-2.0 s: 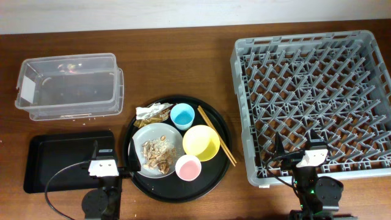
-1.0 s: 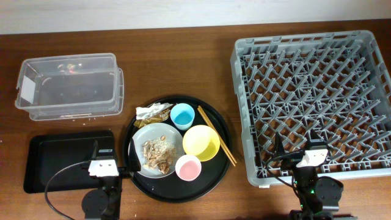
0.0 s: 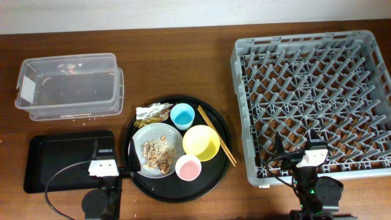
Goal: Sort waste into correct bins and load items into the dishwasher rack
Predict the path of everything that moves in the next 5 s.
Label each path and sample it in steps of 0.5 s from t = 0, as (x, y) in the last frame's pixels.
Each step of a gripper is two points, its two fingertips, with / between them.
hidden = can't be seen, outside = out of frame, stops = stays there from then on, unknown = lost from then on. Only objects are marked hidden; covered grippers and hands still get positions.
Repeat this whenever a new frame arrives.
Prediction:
robot's left gripper: (98, 141)/(131, 139) (98, 141)/(131, 139) (98, 141)/(131, 139) (98, 141)/(131, 139) (98, 141)/(131, 139) (109, 139)/(142, 142) (138, 136)/(166, 160) (124, 109)/(155, 117) (136, 115)/(162, 109) (134, 130)/(156, 109) (137, 127)/(165, 116)

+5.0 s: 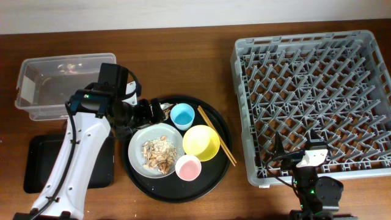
robot's left gripper: (137, 127)/(165, 116) (136, 116)/(158, 108) (131, 110)/(154, 106) (140, 109)/(158, 120) (145, 113)/(159, 127) (145, 114)/(155, 122) (152, 119)/(153, 120) (154, 118)/(155, 119) (153, 121)/(156, 123) (156, 128)/(160, 130) (153, 127)/(160, 131)

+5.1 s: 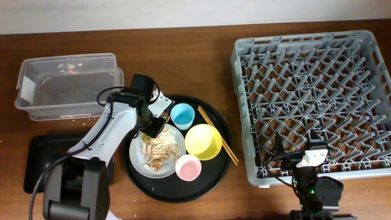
gold foil wrapper: (155, 126) (155, 128) (146, 96) (137, 63) (101, 72) (81, 88) hidden (81, 89) stops
large white napkin: hidden hidden hidden (152, 117) (152, 117) (152, 117) (152, 117) (152, 117) (152, 117) (152, 115) (154, 103)
robot's left gripper: (153, 127)/(160, 131) (154, 127)/(160, 130) (158, 128)/(158, 128) (161, 101)/(161, 101) (82, 62)/(83, 61) (97, 58)/(107, 51) (121, 105)/(138, 101) (138, 124)/(156, 122) (145, 122)/(160, 123) (148, 125)/(155, 125) (155, 117)/(155, 117)

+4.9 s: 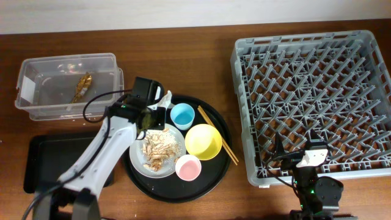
large white napkin: (156, 105) (143, 87) (105, 88) (94, 90) stops
small crumpled white tissue: (158, 109) (158, 109) (158, 109) (158, 109) (158, 109) (158, 109) (152, 100) (129, 65) hidden (55, 94) (55, 94)
robot's left gripper: (154, 118)/(154, 118) (127, 85)/(127, 85) (67, 74)/(84, 65) (132, 81)/(154, 81) (143, 106)/(163, 106) (155, 111)/(168, 111) (162, 108)/(162, 108) (102, 69)/(102, 69) (57, 86)/(85, 69) (37, 146)/(69, 119) (47, 169)/(80, 142)
robot's right gripper: (278, 133)/(310, 131) (278, 133)/(311, 131) (278, 133)/(310, 131) (278, 133)/(311, 131) (278, 133)/(310, 131) (278, 133)/(310, 131) (278, 133)/(310, 131) (278, 133)/(310, 131) (278, 133)/(310, 131) (278, 133)/(310, 131) (264, 138)/(291, 126)

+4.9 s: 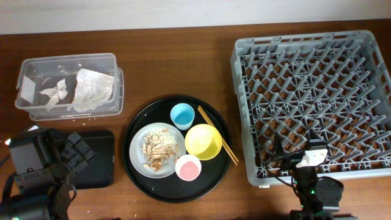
blue cup: (182, 116) (182, 116) (182, 116) (182, 116) (182, 116) (202, 114) (253, 110) (304, 106) (299, 109) (291, 113) (298, 125)
robot's right gripper: (277, 133)/(309, 130) (270, 157)/(271, 136) (209, 105)/(240, 95) (156, 113)/(182, 102) (162, 109)/(177, 107) (170, 116)/(176, 116) (197, 84)/(197, 84) (314, 91)/(314, 91) (297, 104)/(297, 104) (292, 107)/(293, 108) (327, 121)/(335, 128)

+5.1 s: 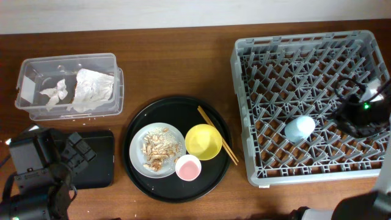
pink cup: (188, 167) (188, 167) hidden hidden (276, 85) (276, 73) (279, 73) (284, 81) (288, 89) (288, 91) (288, 93)
robot's right gripper: (328, 119)/(337, 126) (202, 156)/(219, 148) (169, 181)/(180, 174) (185, 160)/(185, 160) (283, 98)/(283, 98) (287, 74)/(287, 74) (292, 71)/(292, 71) (289, 91)/(291, 95) (309, 82)/(313, 85) (282, 79)/(282, 79) (298, 93)/(298, 93)

